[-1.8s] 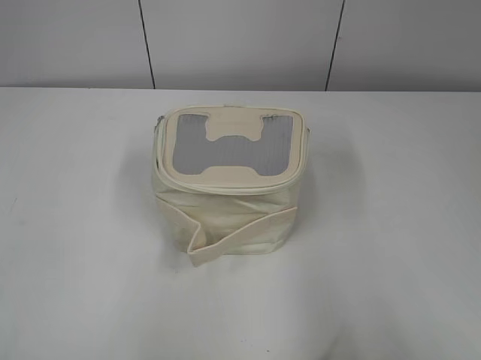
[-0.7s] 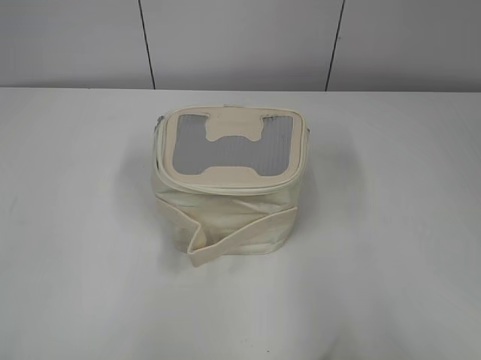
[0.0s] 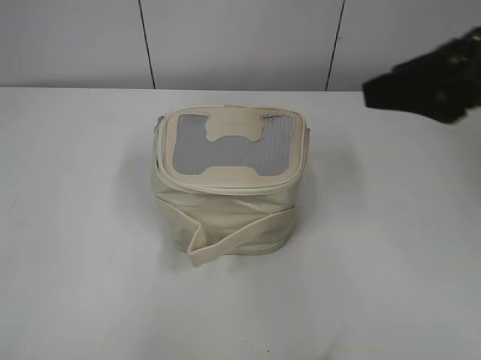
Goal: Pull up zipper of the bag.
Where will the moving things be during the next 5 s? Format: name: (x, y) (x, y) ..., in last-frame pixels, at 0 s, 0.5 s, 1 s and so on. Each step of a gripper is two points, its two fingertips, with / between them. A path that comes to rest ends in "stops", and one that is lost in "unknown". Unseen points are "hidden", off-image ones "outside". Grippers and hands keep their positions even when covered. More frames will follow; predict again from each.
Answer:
metal ring zipper pull: (159, 124) (159, 124) (159, 124) (153, 124) (152, 124) (152, 124) (152, 124) (153, 124) (153, 127) (153, 130) (152, 132)
robot's left gripper: outside outside outside outside (29, 53)/(51, 55) (84, 96)/(94, 105) (126, 110)/(136, 134) (141, 105)/(151, 130) (154, 122)/(157, 132) (147, 136)/(147, 136) (139, 137)/(139, 138)
robot's right gripper: (367, 91)/(391, 78) (240, 57)/(250, 52) (186, 95)/(196, 90) (196, 114)/(200, 112) stops

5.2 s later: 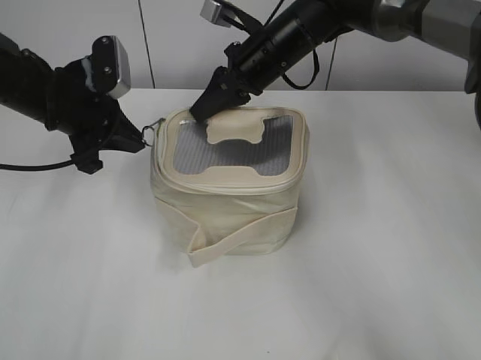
metal ring zipper pull: (151, 132) (153, 128) (153, 128) (152, 128) (148, 128) (137, 134) (135, 168) (139, 185) (179, 212) (231, 210) (224, 216)
robot's left gripper: (140, 142)/(141, 147) (136, 129)/(140, 148) (142, 118)/(148, 141) (155, 129)/(159, 146) (146, 143)/(146, 143) (128, 154)/(128, 154) (126, 192)/(126, 192) (134, 225)/(134, 225) (166, 244)/(166, 244) (233, 231)/(233, 231) (193, 250)/(202, 273)
robot's right gripper: (197, 115)/(198, 114) (197, 115)/(198, 114) (197, 115)/(198, 114) (197, 115)/(198, 114) (196, 114)/(197, 114) (193, 115)/(194, 115) (192, 117)/(194, 117) (190, 117)/(191, 118) (190, 116)/(192, 116) (191, 115)/(193, 116) (217, 89)/(231, 94)

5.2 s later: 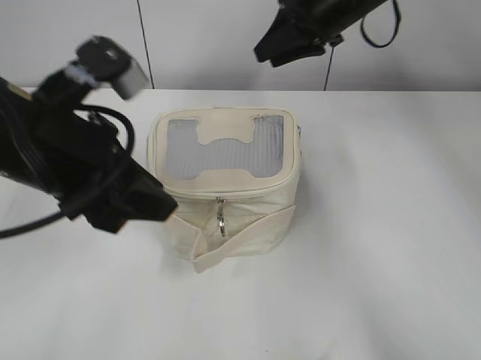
metal ring zipper pull: (300, 133) (300, 133) (300, 133) (300, 133) hidden hidden hidden hidden hidden hidden (310, 164)
robot's left gripper: (157, 194)/(170, 211) (186, 46)/(199, 50) (258, 73)/(269, 83) (259, 101)/(269, 112) (263, 117)/(264, 118) stops
robot's right gripper: (265, 53)/(277, 60) (340, 84)/(350, 89) (338, 129)/(354, 128) (329, 146)/(345, 145) (329, 150)/(344, 144) (323, 159)/(338, 151) (287, 172)/(302, 159) (285, 161)/(299, 148) (278, 155)/(291, 145) (285, 154)/(286, 154) (312, 177)/(312, 176)

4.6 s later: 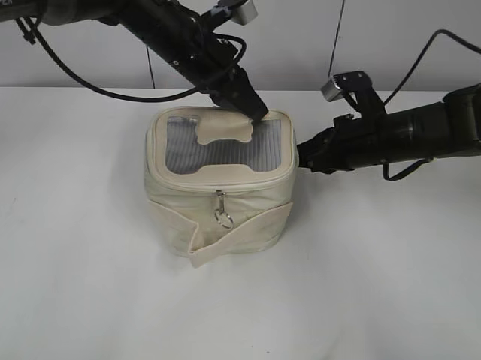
cream bag with mesh lid: (220, 181) (224, 180) (228, 178) (232, 171) (230, 167) stops
metal ring zipper pull: (223, 212) (224, 214) (234, 206) (221, 195) (215, 189) (208, 195) stops
metal ring zipper pull: hidden (310, 164) (290, 203) (239, 192) (228, 191) (229, 194) stops
robot's left gripper: (261, 116)/(262, 117) (264, 116)/(265, 117) (269, 112)/(271, 112) (280, 110)/(282, 111) (278, 106)/(280, 107) (240, 63)/(254, 64) (206, 41)/(218, 42) (31, 92)/(51, 98) outside stops
robot's right gripper: (292, 157)/(292, 156) (316, 185)/(316, 185) (291, 227)/(291, 227) (225, 211)/(226, 211) (193, 199)/(194, 199) (229, 245)/(251, 238) (341, 253)/(364, 248) outside outside stops

